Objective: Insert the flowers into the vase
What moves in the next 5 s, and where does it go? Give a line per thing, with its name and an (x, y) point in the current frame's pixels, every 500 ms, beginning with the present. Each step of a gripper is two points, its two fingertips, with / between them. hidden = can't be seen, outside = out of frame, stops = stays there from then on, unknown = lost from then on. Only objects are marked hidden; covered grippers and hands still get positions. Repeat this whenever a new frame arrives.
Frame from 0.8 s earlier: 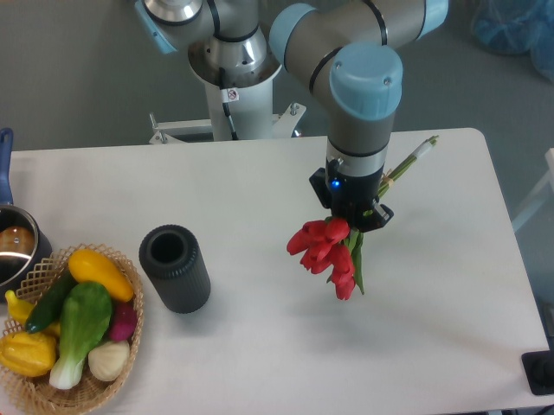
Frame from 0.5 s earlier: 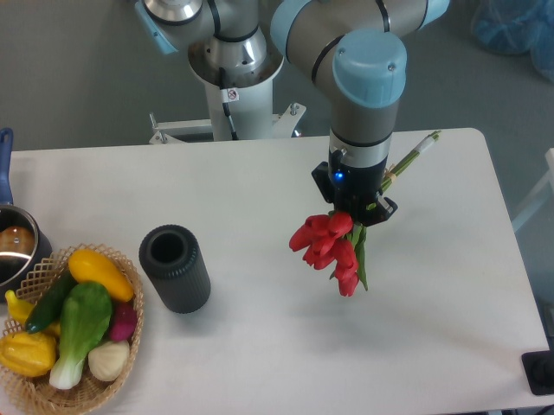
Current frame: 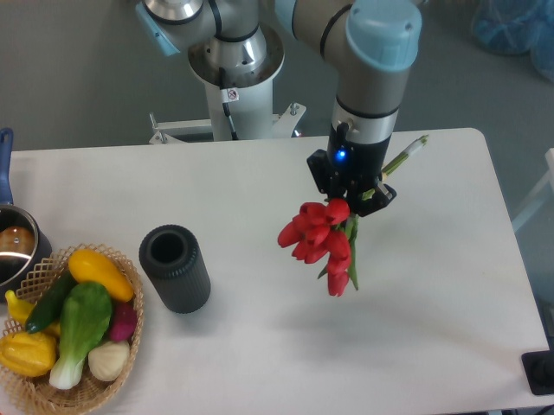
red tulip bouquet: (338, 224) (294, 247) (269, 252) (249, 252) (229, 252) (213, 232) (197, 212) (185, 199) (172, 196) (158, 197) (137, 197)
gripper: (344, 217)/(344, 217) (299, 238)/(299, 238) (263, 256)/(263, 256) (259, 264)/(259, 264) (243, 247)/(241, 246) (226, 233)/(223, 231) (209, 216)/(207, 213) (200, 203)/(198, 201) (180, 200)/(178, 198) (169, 208)/(168, 208) (141, 202)/(141, 201)

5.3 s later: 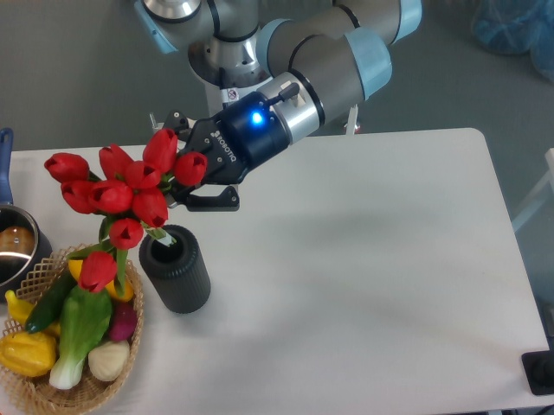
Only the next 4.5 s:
red tulip bouquet: (129, 201) (130, 213) (131, 224) (128, 234) (132, 244) (139, 253) (157, 251) stops
gripper: (134, 207)/(133, 205) (138, 218)/(136, 215) (139, 228)/(137, 225) (140, 235)/(135, 229) (138, 251)/(132, 240) (154, 263)/(139, 241) (192, 275)/(156, 228) (224, 265)/(184, 225) (288, 248)/(245, 219) (356, 230)/(309, 210)

